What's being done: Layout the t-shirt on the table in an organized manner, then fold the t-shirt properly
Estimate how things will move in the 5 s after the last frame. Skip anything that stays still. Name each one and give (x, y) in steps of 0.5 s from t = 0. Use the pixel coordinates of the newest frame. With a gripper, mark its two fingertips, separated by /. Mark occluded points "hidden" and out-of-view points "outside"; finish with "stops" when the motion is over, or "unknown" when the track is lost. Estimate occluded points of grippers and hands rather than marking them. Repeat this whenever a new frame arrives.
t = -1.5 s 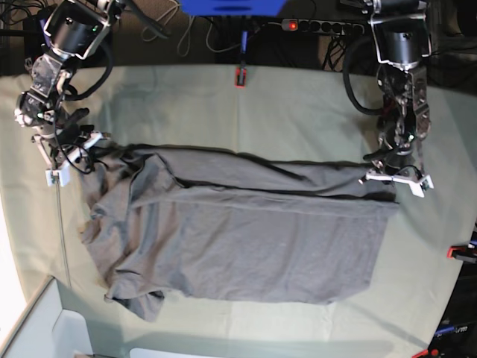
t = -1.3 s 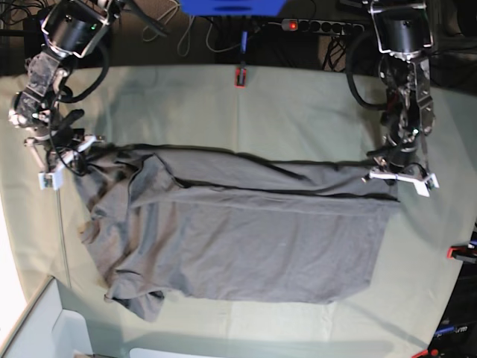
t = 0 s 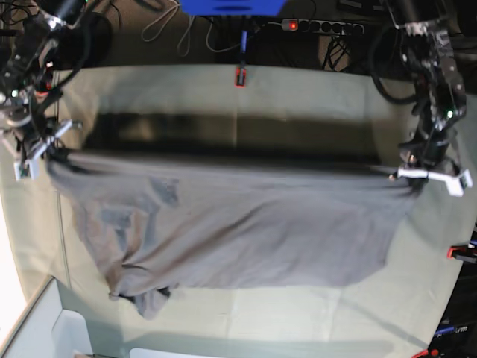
gray t-shirt: (226, 223) (225, 204) (224, 185) (224, 166) stops
robot's left gripper: (418, 185)/(417, 185) (416, 136)/(415, 137) (417, 120)/(416, 121) (413, 111)/(412, 112) (415, 95)/(399, 106) (425, 123)/(406, 135) (418, 136)/(401, 150) (408, 137)/(392, 151) (408, 138)/(394, 152) (405, 140)/(396, 149) (404, 152)/(403, 152)
robot's right gripper: (50, 158)/(48, 158) (61, 105)/(60, 105) (54, 83)/(53, 83) (61, 74)/(59, 74) (65, 73)/(52, 73) (47, 95)/(27, 93) (31, 104)/(12, 100) (83, 143)/(62, 144) (96, 135)/(76, 137) (90, 143)/(70, 146) (96, 143)/(76, 145)

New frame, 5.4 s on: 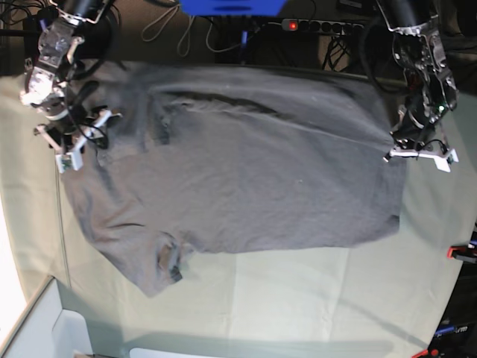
robot's left gripper: (404, 152)/(403, 153) (404, 152)/(404, 153) (418, 148)/(418, 149) (418, 159)/(418, 160) (424, 151)/(412, 166) (435, 203)/(419, 224) (409, 214)/(389, 230) (407, 206)/(384, 217) (404, 207)/(389, 215) (388, 224)/(387, 225) (387, 215)/(387, 216)
robot's right gripper: (104, 146)/(84, 150) (105, 148)/(97, 150) (95, 166)/(94, 166) (93, 182)/(92, 182) (98, 181)/(84, 183) (103, 229)/(83, 230) (95, 237)/(78, 233) (94, 224)/(76, 220) (88, 219)/(86, 219) (89, 220)/(87, 220) (84, 214)/(82, 214)

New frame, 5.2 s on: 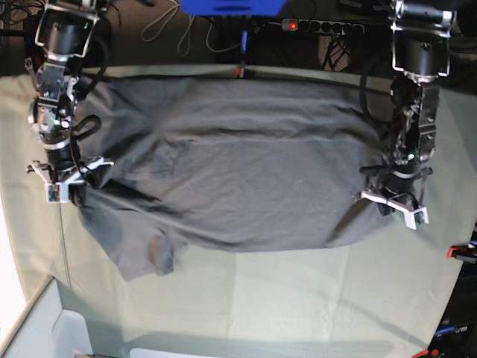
gray t-shirt: (227, 167) (225, 154) (222, 130) stops
robot's left gripper: (386, 212)/(385, 212) (393, 191)/(392, 191) (405, 167)/(405, 167) (404, 146)/(390, 151) (433, 181)/(414, 192) (398, 184)/(379, 193) (386, 180)/(385, 181) (387, 202)/(386, 202) (387, 200)/(386, 201) (395, 202)/(381, 209) (389, 199)/(386, 200)
robot's right gripper: (83, 204)/(81, 205) (71, 173)/(70, 172) (61, 146)/(59, 146) (72, 136)/(58, 135) (67, 160)/(49, 160) (67, 175)/(49, 174) (67, 205)/(49, 204) (111, 202)/(95, 205) (119, 197)/(101, 200) stops

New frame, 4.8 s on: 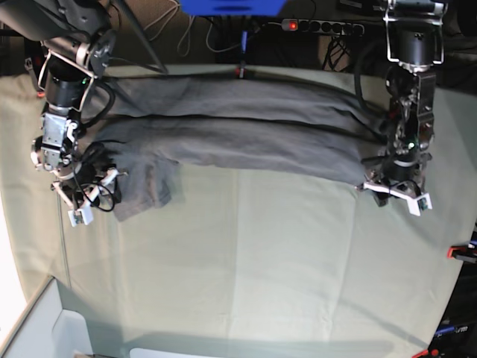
gray t-shirt: (224, 131) (225, 131) (229, 135) (230, 147) (230, 170) (227, 170) (222, 152) (217, 138) (216, 136) (218, 131) (221, 129)
robot's left gripper: (394, 196)/(381, 202) (388, 202)/(388, 202) (390, 223)/(390, 223) (391, 240)/(391, 240) (390, 274)/(390, 274) (393, 273)/(392, 273) (385, 239)/(385, 239) (378, 181)/(377, 181) (389, 170)/(389, 170) (399, 160)/(398, 160) (402, 136)/(402, 136)
robot's right gripper: (119, 197)/(101, 200) (119, 197)/(101, 200) (128, 199)/(119, 202) (103, 234)/(102, 234) (67, 261)/(66, 261) (60, 254)/(58, 253) (63, 185)/(62, 185) (70, 135)/(69, 135) (66, 126)/(65, 125) (59, 115)/(58, 114) (66, 106)/(65, 106)

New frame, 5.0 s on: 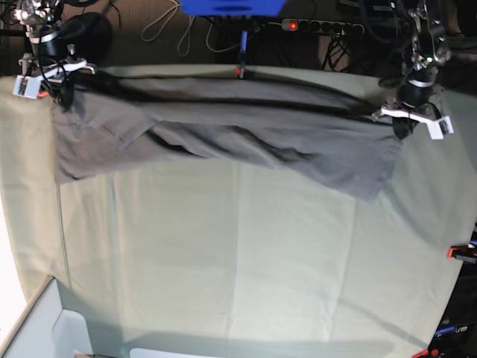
gray t-shirt: (221, 129) (221, 128) (221, 128) (221, 128) (221, 128) (221, 127) (222, 126) (223, 124) stops
robot's left gripper: (402, 136)/(402, 136) (399, 125)/(399, 125) (414, 121)/(390, 131) (424, 151)/(402, 165) (397, 151)/(379, 161) (397, 143)/(395, 144) (407, 141)/(406, 142) (407, 137)/(406, 138) (418, 133)/(417, 134) (419, 128)/(417, 129) (419, 128)/(417, 129)
robot's right gripper: (66, 106)/(65, 106) (77, 106)/(76, 106) (86, 99)/(79, 98) (85, 96)/(78, 94) (86, 95)/(79, 94) (76, 107)/(75, 107) (80, 109)/(78, 109) (83, 93)/(81, 93) (79, 100)/(77, 100) (106, 138)/(104, 138) (100, 130)/(87, 131)

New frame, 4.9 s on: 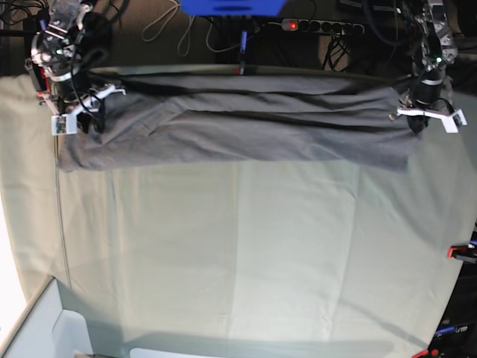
gray t-shirt: (227, 121) (218, 121) (209, 122) (183, 120) (177, 120) stops
robot's left gripper: (419, 128)/(417, 129) (424, 150)/(422, 151) (289, 149)/(287, 149) (203, 124)/(201, 123) (175, 122)/(174, 121) (185, 129)/(162, 114) (251, 160)/(221, 147) (179, 115)/(162, 98) (206, 144)/(187, 129) (359, 180)/(339, 180) (413, 182)/(396, 188)
robot's right gripper: (101, 132)/(93, 132) (44, 137)/(27, 132) (37, 131)/(20, 125) (37, 126)/(20, 120) (37, 127)/(20, 121) (37, 127)/(21, 121) (61, 143)/(43, 139) (60, 142)/(42, 138) (74, 144)/(51, 140) (89, 128)/(66, 123) (84, 127)/(78, 125)

